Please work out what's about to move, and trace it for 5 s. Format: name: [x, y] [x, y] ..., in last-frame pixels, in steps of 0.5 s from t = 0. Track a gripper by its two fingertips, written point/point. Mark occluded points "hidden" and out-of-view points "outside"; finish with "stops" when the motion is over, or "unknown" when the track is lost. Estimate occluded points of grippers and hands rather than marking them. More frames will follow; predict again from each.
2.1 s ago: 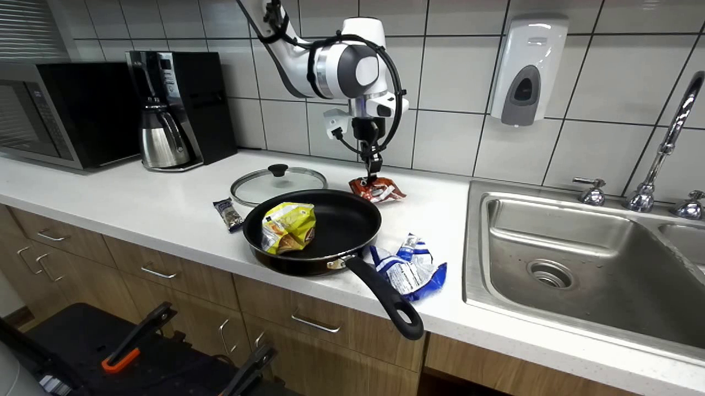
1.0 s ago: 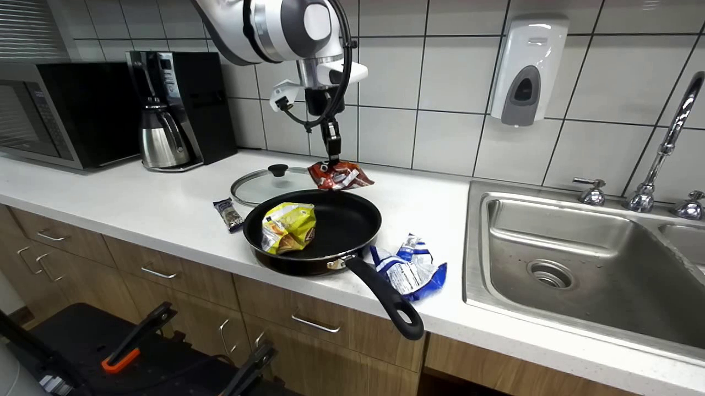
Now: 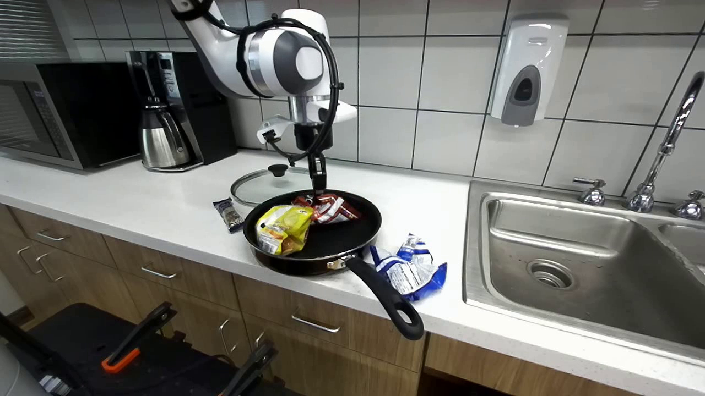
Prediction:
gripper: [320, 203]/[320, 203] [319, 209]/[318, 206] [323, 200]/[320, 189] [329, 186]/[325, 171] [349, 183]/[345, 166] [374, 204]/[369, 182] [405, 230]/[391, 199] [412, 246]/[391, 211] [412, 248]/[392, 213] [416, 254]/[394, 219] [419, 263]/[394, 228]

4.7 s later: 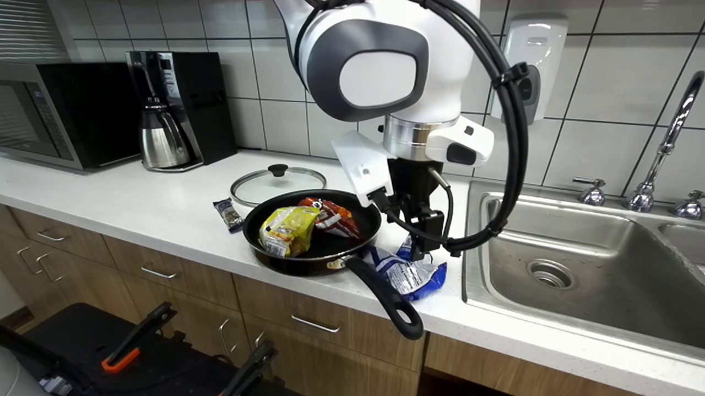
blue and white snack bag: [410, 270] [410, 270] [410, 271] [410, 272] [413, 270] [416, 269] [430, 260] [439, 249] [412, 233] [385, 218] [361, 208]
gripper: [416, 258]/[393, 224] [423, 266]/[399, 232] [427, 273]/[402, 239] [427, 274]/[404, 245] [422, 269]/[414, 258] [421, 264]/[421, 264] [441, 263]/[440, 262] [452, 241]/[451, 241] [433, 212]/[433, 212] [397, 201]/[396, 200] [366, 201]/[366, 201]

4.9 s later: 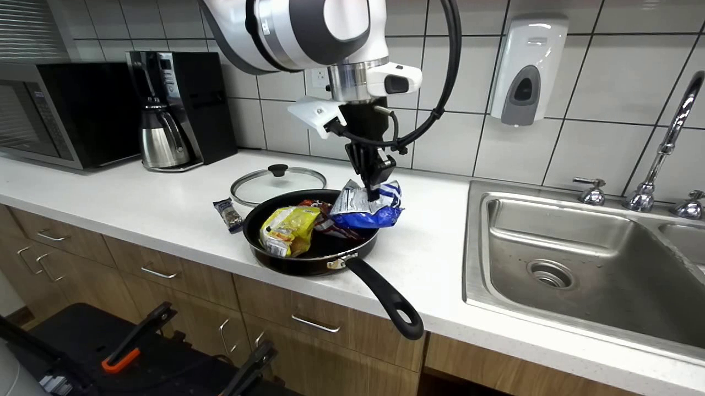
blue and white snack bag: [366, 207] [347, 213] [331, 219] [323, 227] [320, 233] stops
gripper: [373, 200]/[373, 199] [353, 206]/[353, 205] [340, 213]/[339, 213] [328, 224]/[327, 224] [328, 233]/[328, 232] [333, 239]/[333, 239] [338, 240]/[338, 240] [338, 242]/[337, 241] [345, 241]/[334, 228] [355, 221]/[337, 202] [356, 199]/[336, 181]

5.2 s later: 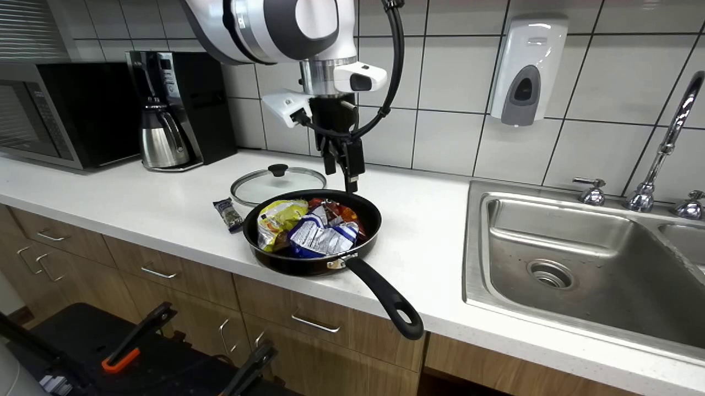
gripper: [351, 192]/[331, 175] [327, 176]/[304, 163] [306, 168]/[283, 158] [296, 169]/[273, 161] [299, 171]/[275, 163] [302, 169]/[276, 163] [301, 166]/[274, 161] [288, 166]/[260, 161] [289, 174]/[261, 169] [290, 174]/[262, 170] [286, 175]/[268, 172]

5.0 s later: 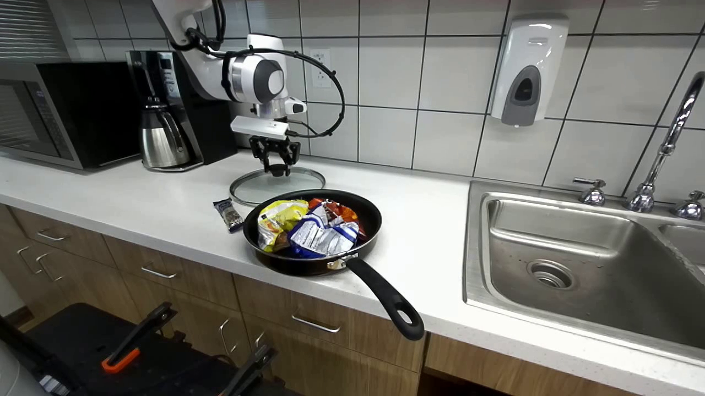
glass lid with black knob: [278, 186] [279, 184] [283, 175] [287, 166] [291, 158] [296, 156] [300, 159] [300, 166] [300, 176] [300, 186] [301, 195]
gripper: [286, 175]/[268, 172] [288, 173]/[269, 171] [291, 167]/[272, 165] [294, 155]/[275, 154] [299, 146]/[280, 144] [305, 142]/[285, 141] [311, 144]/[289, 141] [310, 148]/[287, 145] [310, 154]/[285, 150] [312, 166]/[286, 161] [314, 177]/[288, 172]

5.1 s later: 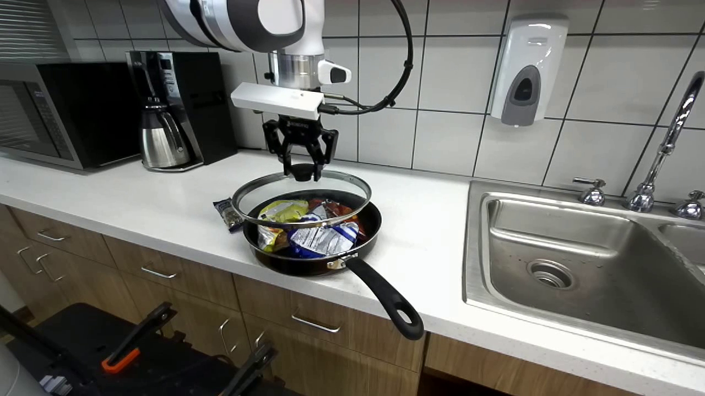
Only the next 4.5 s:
glass lid with black knob: [302, 198] [303, 204] [304, 210] [305, 214] [310, 218] stops
gripper: [315, 179]/[289, 174] [317, 185]/[290, 179] [317, 192]/[291, 186] [318, 197]/[291, 191] [323, 198]/[296, 193] [325, 203]/[298, 197] [325, 203]/[299, 198] [325, 204]/[299, 198] [325, 204]/[298, 198] [327, 203]/[288, 194]

